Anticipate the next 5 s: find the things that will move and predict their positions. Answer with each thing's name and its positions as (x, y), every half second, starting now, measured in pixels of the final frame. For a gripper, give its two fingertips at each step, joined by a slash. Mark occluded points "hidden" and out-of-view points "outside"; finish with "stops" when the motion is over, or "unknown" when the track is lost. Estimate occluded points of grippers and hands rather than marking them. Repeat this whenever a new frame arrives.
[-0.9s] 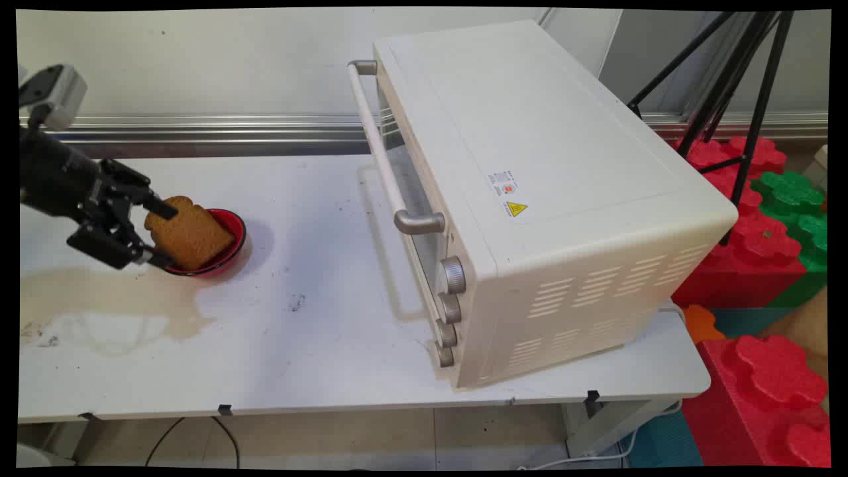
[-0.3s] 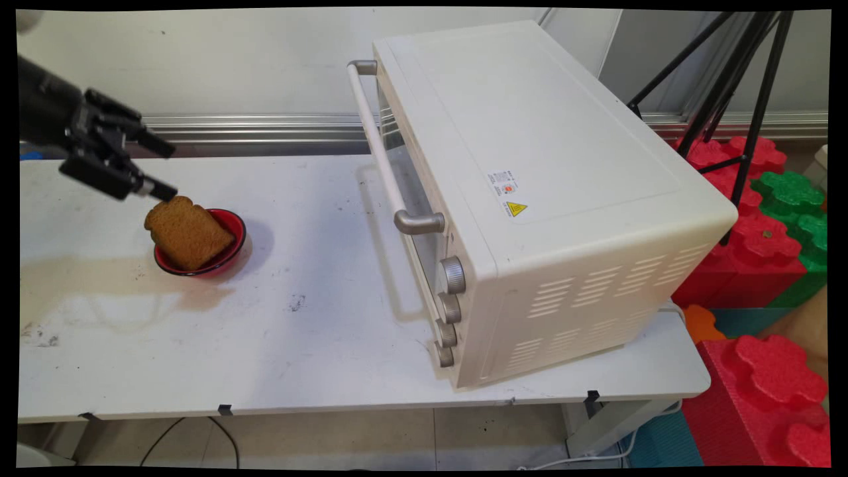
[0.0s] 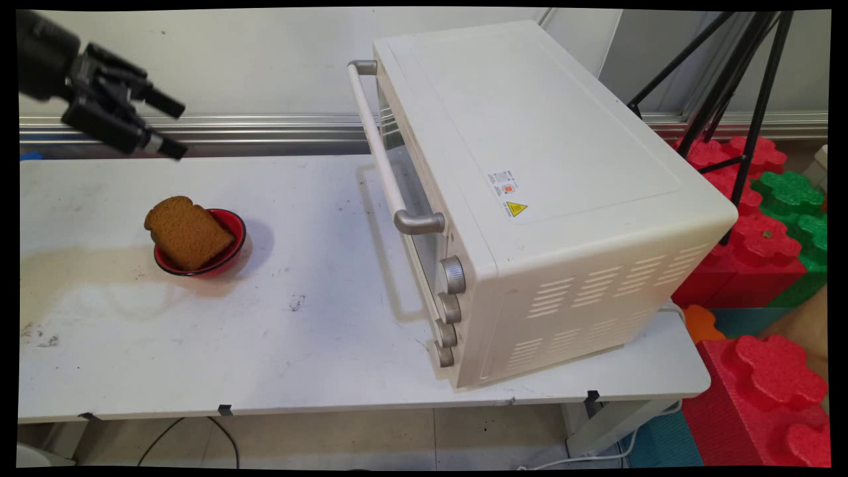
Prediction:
toaster oven glass door with handle: (403, 184) (403, 184) (403, 184) (403, 184) (403, 184) (403, 184) (403, 184) (403, 184) (403, 184) (400, 186) (384, 196)
black two-finger gripper: (183, 152)/(182, 111) (218, 98)/(214, 60) (256, 78)/(249, 44) (303, 91)/(292, 55) (328, 98)/(319, 68) (351, 105)/(344, 80) (371, 111)/(367, 93) (375, 114)/(378, 107) (386, 125)/(390, 117) (387, 138)/(391, 130) (363, 157)/(365, 148)

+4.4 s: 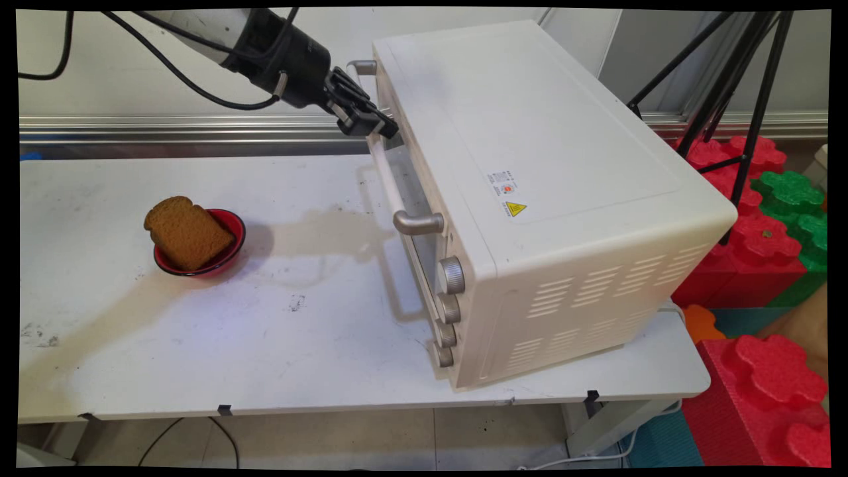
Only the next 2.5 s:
toaster oven glass door with handle: (403, 184) (387, 194) (371, 203) (356, 213) (346, 223) (336, 234)
black two-finger gripper: (392, 134)/(396, 126) (368, 153)/(370, 144) (343, 173)/(344, 163) (319, 192)/(318, 181) (297, 208)/(297, 197) (274, 224)/(276, 214)

